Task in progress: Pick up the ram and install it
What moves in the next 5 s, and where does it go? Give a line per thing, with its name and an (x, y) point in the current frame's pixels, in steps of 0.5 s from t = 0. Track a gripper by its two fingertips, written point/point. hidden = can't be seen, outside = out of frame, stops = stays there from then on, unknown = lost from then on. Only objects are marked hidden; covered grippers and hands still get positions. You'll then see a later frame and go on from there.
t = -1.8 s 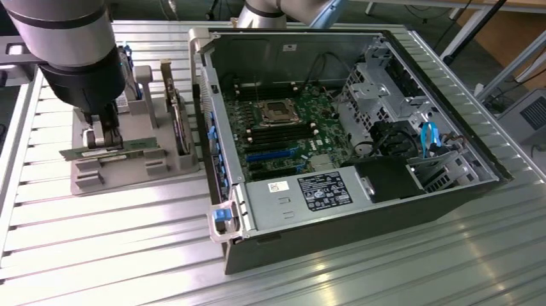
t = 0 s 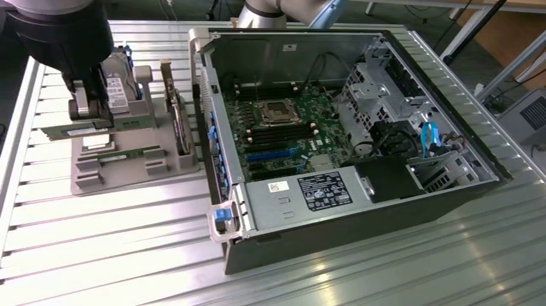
green RAM stick: (98, 128) (86, 109) (74, 87) (64, 68) (52, 42) (41, 18) hidden hidden hidden hidden hidden
robot gripper: (103, 128)/(102, 123) (94, 109)/(93, 104) (83, 86)/(82, 81) (74, 66)/(74, 61) (61, 40)/(62, 35) (49, 14)/(49, 9) outside outside outside outside outside

